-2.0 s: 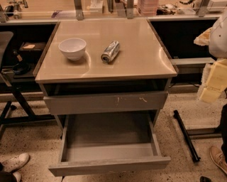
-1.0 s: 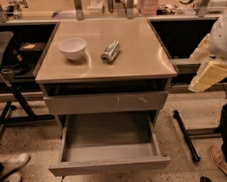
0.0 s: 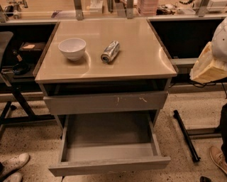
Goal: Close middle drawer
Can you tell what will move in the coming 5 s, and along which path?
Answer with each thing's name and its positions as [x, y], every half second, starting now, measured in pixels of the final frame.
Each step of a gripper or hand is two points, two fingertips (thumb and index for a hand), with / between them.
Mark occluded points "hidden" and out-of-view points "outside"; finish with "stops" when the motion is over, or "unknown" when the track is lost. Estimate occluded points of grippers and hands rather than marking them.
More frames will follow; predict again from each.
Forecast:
robot gripper: [191, 73]/[192, 78] [184, 102]/[185, 107] [174, 132]/[175, 138] [167, 143]/[168, 148] [145, 163]/[146, 167] [136, 178]/[137, 181] [137, 178]/[137, 181] [132, 177]/[133, 181] [128, 176]/[129, 181] [127, 170]/[128, 173] [127, 168]/[127, 172]
human hand: outside outside outside [0, 129]/[2, 134] [4, 123]/[9, 127] outside outside outside [4, 105]/[10, 108] [5, 100]/[11, 106] outside

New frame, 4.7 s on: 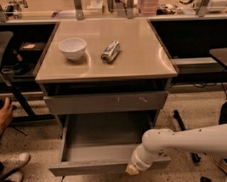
gray wooden drawer: [109, 146] [109, 146] [109, 146] [109, 143] [109, 136] [109, 136] [109, 136] [109, 136] [109, 136] [109, 136] [108, 132]
robot gripper: [127, 168]/[127, 171] [127, 168]/[128, 172] [129, 164]/[127, 176] [132, 157]/[126, 181] [134, 147]/[126, 181] [132, 153]/[126, 178] [127, 164]/[127, 167] [129, 157]/[129, 161] [129, 155]/[129, 159] [129, 155]/[129, 159] [132, 148]/[128, 166]

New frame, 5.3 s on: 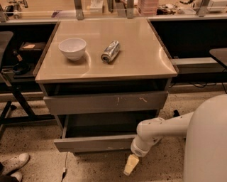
gray wooden drawer: [108, 128] [108, 128] [108, 128] [108, 128] [108, 128] [108, 127] [108, 124] [108, 124] [108, 124] [108, 122] [107, 117]
robot gripper: [134, 140]/[126, 174] [133, 142]/[127, 172] [131, 150]/[128, 166] [130, 154]/[129, 158] [130, 149]/[130, 152] [130, 143]/[130, 146] [129, 137]/[129, 140] [129, 137]/[129, 140] [129, 137]/[129, 140] [130, 129]/[127, 149] [132, 122]/[126, 154]

